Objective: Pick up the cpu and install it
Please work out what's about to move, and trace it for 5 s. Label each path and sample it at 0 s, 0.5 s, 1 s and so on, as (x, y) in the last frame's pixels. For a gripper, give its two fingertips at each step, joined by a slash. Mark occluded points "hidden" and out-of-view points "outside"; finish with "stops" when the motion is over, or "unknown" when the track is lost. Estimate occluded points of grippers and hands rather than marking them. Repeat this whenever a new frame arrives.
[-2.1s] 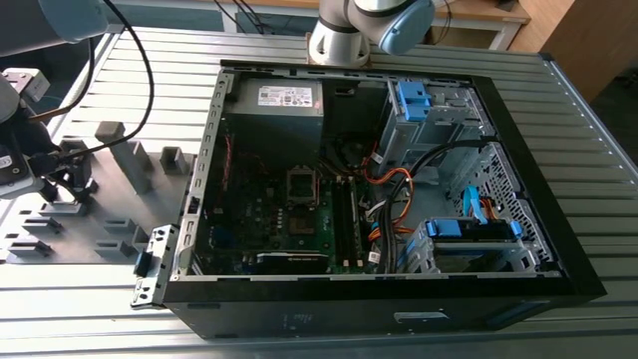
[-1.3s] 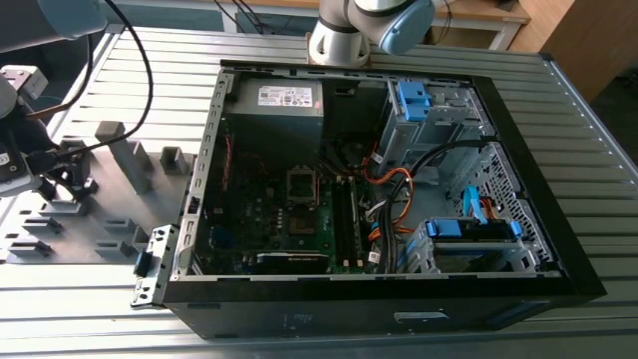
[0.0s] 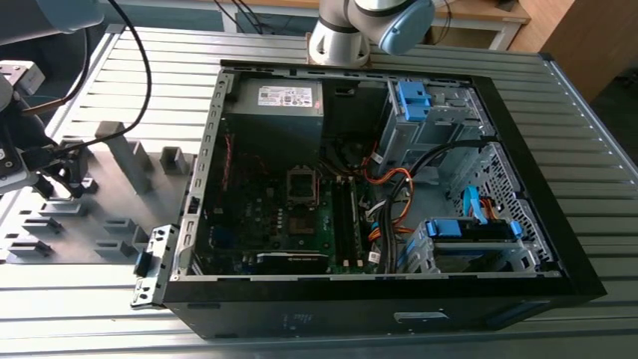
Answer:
square silver CPU chip: (61, 189) (59, 188) (57, 186) (55, 184) (52, 182) (48, 177) (45, 173) (43, 171) (42, 169) (40, 167) (36, 163)
gripper: (84, 200)/(59, 200) (84, 200)/(59, 200) (84, 199)/(58, 199) (81, 196)/(55, 196) (76, 191)/(50, 191) (72, 186)/(45, 186) (70, 183)/(43, 183) (70, 182)/(42, 182) (69, 181)/(41, 182) (67, 179)/(39, 179) (63, 174)/(34, 174)

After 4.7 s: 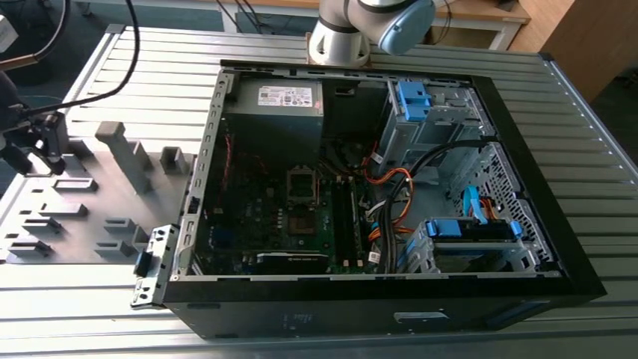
square silver CPU chip: (40, 167) (34, 160) (28, 154) (22, 146) (16, 139) (9, 131) (3, 124) hidden hidden hidden hidden
gripper: (66, 178)/(38, 178) (60, 171)/(31, 172) (55, 166)/(26, 166) (50, 160)/(20, 160) (45, 153)/(13, 153) (39, 146)/(7, 146) (31, 137)/outside (23, 128)/outside (18, 123)/outside stops

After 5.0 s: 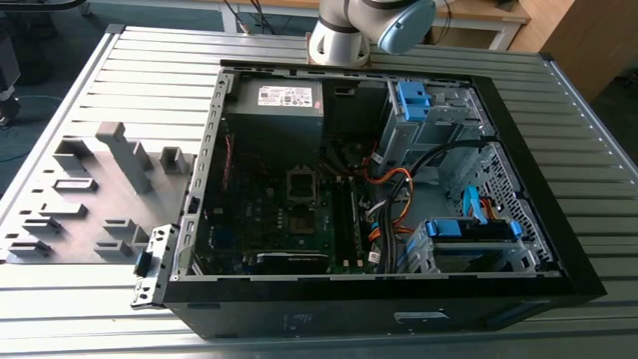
square silver CPU chip: hidden hidden (5, 111) (12, 111) (22, 111) (28, 111) (30, 111) (30, 110) (28, 109) (31, 109) (35, 109)
gripper: (18, 122)/outside (22, 122)/outside (30, 123)/outside (41, 123)/(6, 123) (50, 123)/(16, 123) (57, 123)/(22, 123) stops

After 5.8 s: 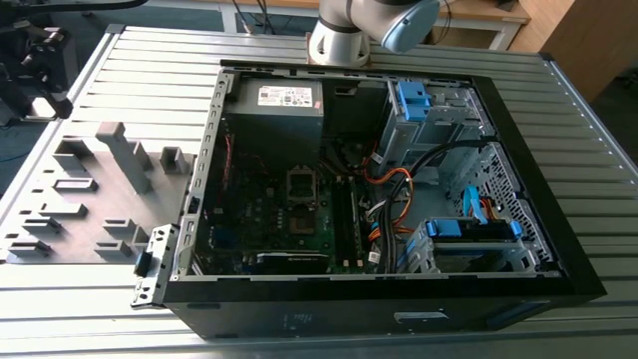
square silver CPU chip: (43, 109) (53, 110) (62, 110) (72, 110) (83, 111) (95, 112) (108, 113) (121, 114) (134, 115) (147, 117) (160, 117)
gripper: (69, 121)/(35, 121) (78, 122)/(44, 122) (88, 123)/(54, 122) (98, 123)/(63, 123) (109, 124)/(75, 123) (120, 124)/(86, 124) (132, 125)/(98, 124) (145, 126)/(111, 125) (157, 127)/(124, 126) (169, 127)/(136, 126) (182, 128)/(148, 127)

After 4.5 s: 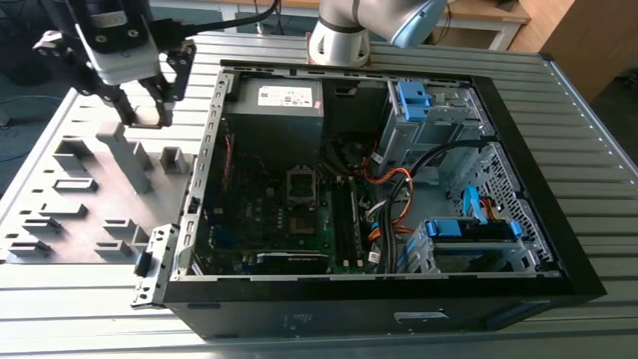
square silver CPU chip: (147, 117) (160, 117) (174, 118) (188, 120) (203, 121) (218, 122) (233, 123) (248, 124) (260, 124) (271, 125) (282, 125)
gripper: (169, 127)/(136, 126) (182, 128)/(148, 127) (196, 129)/(163, 128) (210, 130)/(177, 128) (225, 130)/(192, 129) (239, 131)/(207, 130) (253, 132)/(221, 130) (268, 133)/(236, 131) (280, 133)/(249, 131) (290, 133)/(259, 131) (300, 133)/(269, 131)

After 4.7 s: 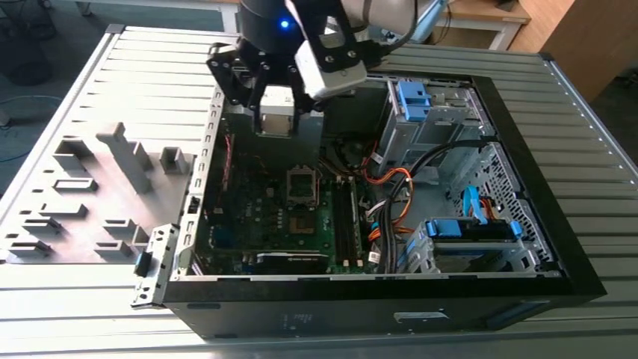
square silver CPU chip: (275, 125) (286, 125) (293, 126) (298, 126) (299, 128) (300, 131) (302, 134) (303, 136) stops
gripper: (294, 133)/(263, 131) (304, 133)/(273, 131) (313, 133)/(283, 132) (316, 133)/(286, 132) (317, 135)/(286, 133) (318, 138)/(288, 136) (320, 141)/(291, 140) (321, 142)/(292, 142) stops

